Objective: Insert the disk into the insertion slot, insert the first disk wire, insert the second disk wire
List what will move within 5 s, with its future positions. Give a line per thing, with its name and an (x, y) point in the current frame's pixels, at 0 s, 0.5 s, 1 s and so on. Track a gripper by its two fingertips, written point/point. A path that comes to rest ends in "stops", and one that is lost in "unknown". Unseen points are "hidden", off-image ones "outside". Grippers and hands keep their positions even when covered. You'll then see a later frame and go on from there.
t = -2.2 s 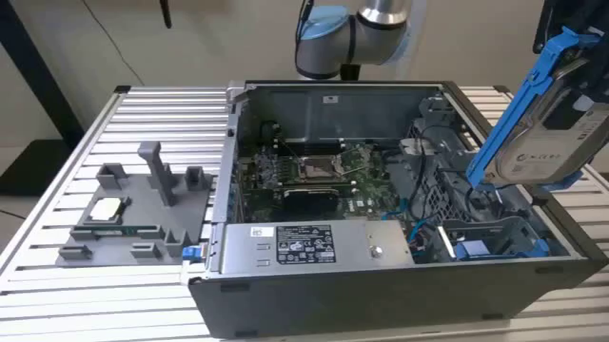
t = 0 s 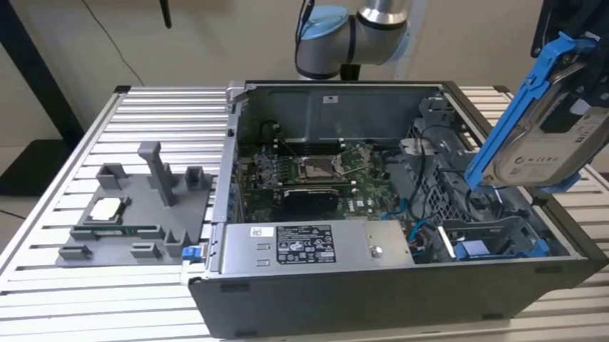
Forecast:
hard drive in blue caddy: (544, 122) (543, 126) (542, 130) (540, 134) (537, 142) (533, 149) (530, 157) (526, 164) (522, 171) (521, 176) (521, 182)
gripper: (535, 115)/(550, 130) (534, 115)/(550, 130) (532, 119)/(548, 134) (530, 126)/(545, 141) (527, 134)/(541, 149) (523, 142)/(537, 157) (519, 149)/(533, 164) (516, 156)/(529, 171) (512, 162)/(524, 177) (510, 167)/(522, 183) (515, 174)/(528, 190)

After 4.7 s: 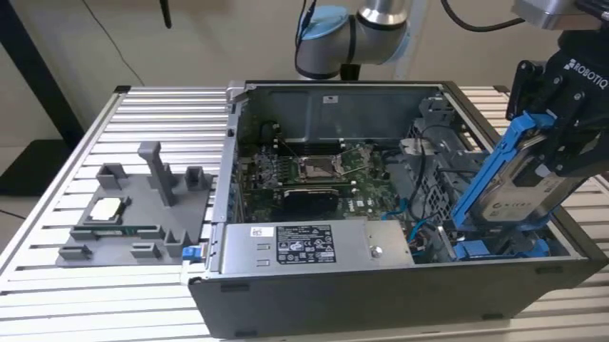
hard drive in blue caddy: (521, 178) (522, 184) (521, 189) (517, 188) (514, 188) (512, 191) (510, 194) (508, 197) (506, 199) (504, 204) (501, 210)
gripper: (511, 169)/(524, 185) (515, 176)/(528, 193) (511, 179)/(523, 195) (505, 176)/(517, 192) (504, 178)/(516, 193) (502, 179)/(513, 195) (500, 181)/(512, 197) (498, 185)/(509, 200) (494, 190)/(505, 206) (491, 196)/(501, 211) (487, 201)/(497, 216)

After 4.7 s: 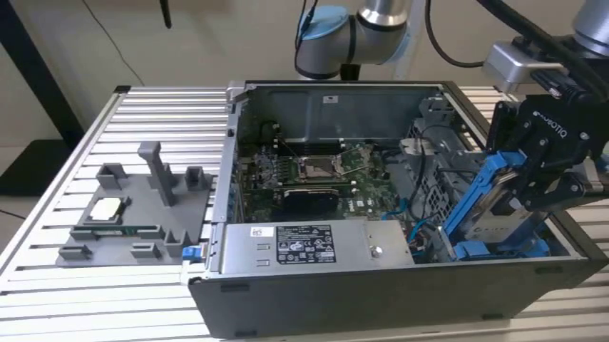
hard drive in blue caddy: (502, 206) (499, 212) (495, 220) (489, 230) (483, 240) (477, 250) (472, 258) stops
gripper: (489, 198)/(499, 213) (486, 203)/(496, 218) (484, 205)/(494, 220) (483, 203)/(495, 222) (484, 199)/(497, 220) (487, 192)/(501, 213) (487, 183)/(501, 203) (484, 175)/(497, 194) (480, 169)/(493, 188) stops

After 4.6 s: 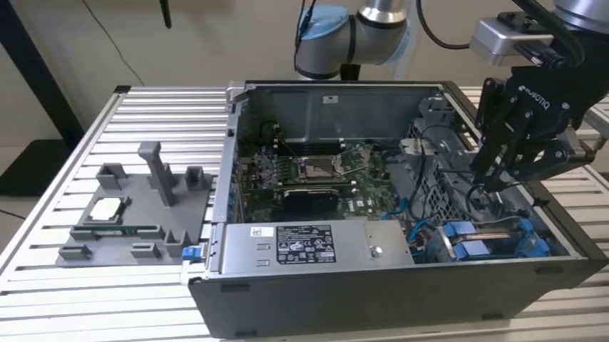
gripper: (478, 170)/(492, 188) (478, 168)/(491, 187) (478, 166)/(491, 185) (476, 167)/(489, 186) (476, 168)/(487, 185) (478, 172)/(484, 181) (479, 174)/(483, 179) (479, 176)/(483, 181) (484, 179)/(488, 185) (490, 183)/(494, 189) (492, 185)/(496, 191)

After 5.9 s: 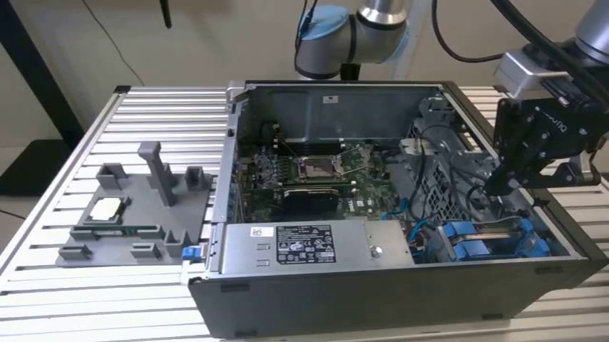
black disk cable: (468, 175) (470, 175) (471, 175) (472, 176) (473, 178) (474, 181) (475, 183) stops
gripper: (495, 186)/(499, 191) (496, 188)/(500, 194) (497, 192)/(502, 198) (500, 197)/(504, 203) (506, 204)/(510, 210) (507, 209)/(511, 215) (507, 213)/(511, 219) (506, 215)/(510, 221) stops

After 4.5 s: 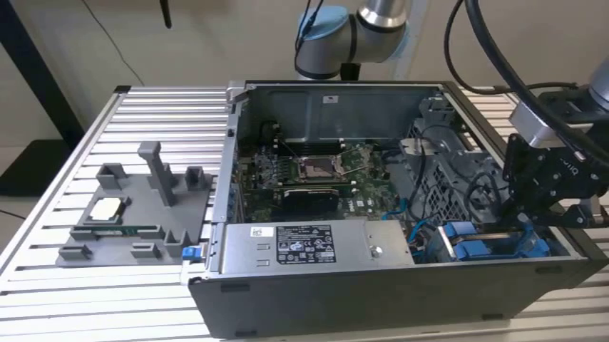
gripper: (504, 217)/(508, 223) (503, 218)/(508, 225) (502, 210)/(512, 226) (509, 201)/(519, 217) (512, 196)/(523, 211) (516, 194)/(527, 210) (521, 192)/(533, 208) (530, 190)/(541, 205) (537, 188)/(548, 203) (538, 188)/(549, 204) (540, 194)/(547, 204)

